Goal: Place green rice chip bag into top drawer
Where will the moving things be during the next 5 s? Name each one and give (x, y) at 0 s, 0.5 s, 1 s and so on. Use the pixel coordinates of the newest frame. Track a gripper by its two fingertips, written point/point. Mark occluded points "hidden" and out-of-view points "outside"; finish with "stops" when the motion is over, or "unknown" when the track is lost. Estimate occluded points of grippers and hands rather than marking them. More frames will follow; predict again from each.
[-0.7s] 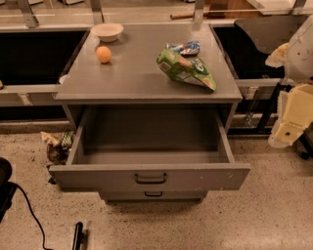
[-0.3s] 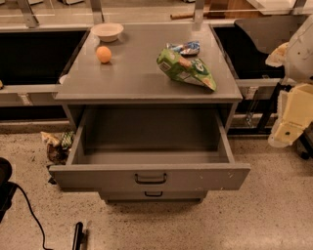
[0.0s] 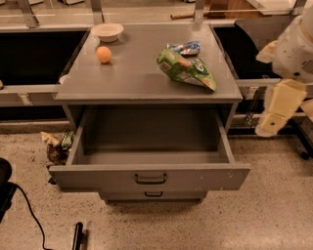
green rice chip bag: (186, 69) (186, 69) (186, 69) (186, 69) (186, 69) (186, 69) (186, 69) (184, 72) (182, 68) (177, 60) (170, 59)
robot gripper with tan fingers: (263, 132)/(257, 58) (243, 120)/(247, 54) (228, 112)/(235, 50) (214, 106)/(220, 48) (202, 100)/(209, 48) (192, 95)/(199, 51) (182, 90)/(189, 53) (181, 81)/(183, 64) (181, 73)/(182, 60) (178, 65)/(179, 50) (173, 65)/(174, 49)

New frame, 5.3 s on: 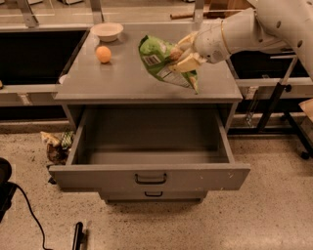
green rice chip bag: (168, 62) (157, 82) (152, 97) (149, 106) (147, 116) (146, 128) (145, 142) (147, 146) (149, 147) (151, 150) (152, 153)
robot gripper with tan fingers: (171, 68)/(172, 52) (159, 87)/(159, 70) (154, 103)/(152, 86) (149, 113)/(146, 96) (145, 124)/(141, 108) (143, 135)/(140, 120) (143, 145)/(143, 129) (145, 149)/(146, 133) (147, 150)/(148, 134) (150, 157)/(156, 126) (153, 164)/(163, 119)

